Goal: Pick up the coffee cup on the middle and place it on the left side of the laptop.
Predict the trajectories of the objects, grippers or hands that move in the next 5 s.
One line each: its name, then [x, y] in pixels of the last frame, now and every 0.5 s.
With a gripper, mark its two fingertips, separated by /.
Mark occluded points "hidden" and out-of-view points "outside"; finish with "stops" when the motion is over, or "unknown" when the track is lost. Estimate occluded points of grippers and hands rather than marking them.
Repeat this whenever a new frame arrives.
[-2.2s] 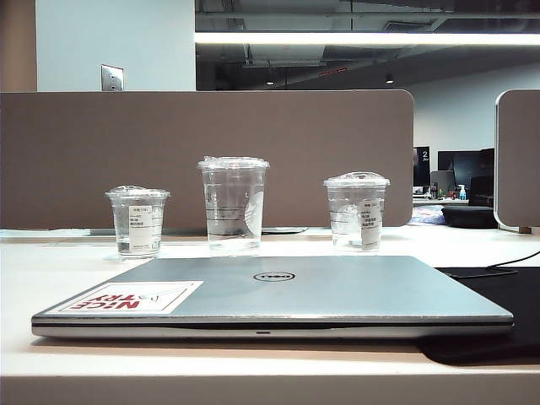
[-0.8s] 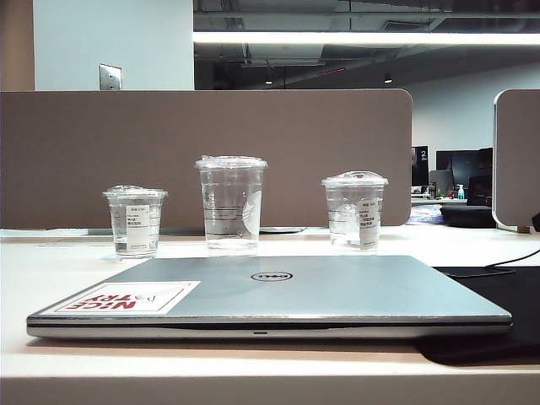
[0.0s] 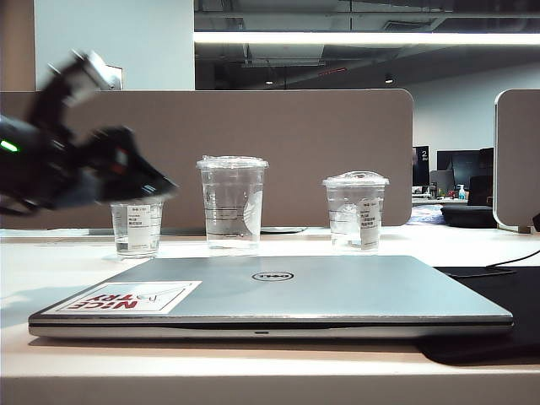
tall clear plastic lidded cup: [234, 205] [234, 205] [234, 205] [235, 205] [237, 204] [240, 204] [239, 201] [232, 192] [177, 179] [84, 181] [56, 202]
robot's left gripper: [128, 189]/[173, 185] [193, 238]/[231, 230] [210, 246]/[245, 240] [220, 235]/[252, 234] [237, 226]/[267, 224] [238, 229]/[267, 226] [240, 228]/[264, 226] [240, 201]/[263, 198] [179, 195]/[205, 192] [69, 205]/[101, 203] [54, 223]/[88, 223]
robot's right gripper: outside outside outside outside outside outside outside outside [532, 219]/[532, 219] [490, 221]/[490, 221] [484, 222]/[484, 222]

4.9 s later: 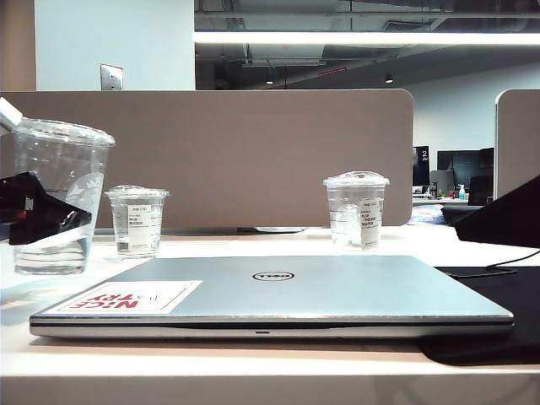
tall clear plastic lidded cup: [57, 196] [52, 215] [53, 220] [59, 221] stops
robot's left gripper: [58, 217]/[91, 215] [50, 235]/[87, 235] [47, 235]/[90, 235] [24, 250]/[69, 250] outside/[37, 222] [1, 220]/[4, 219] outside outside outside outside outside
robot's right gripper: [484, 222]/[484, 222] [484, 222]/[484, 222] [484, 222]/[484, 222] [484, 222]/[484, 222] [502, 220]/[502, 220] outside outside outside stops

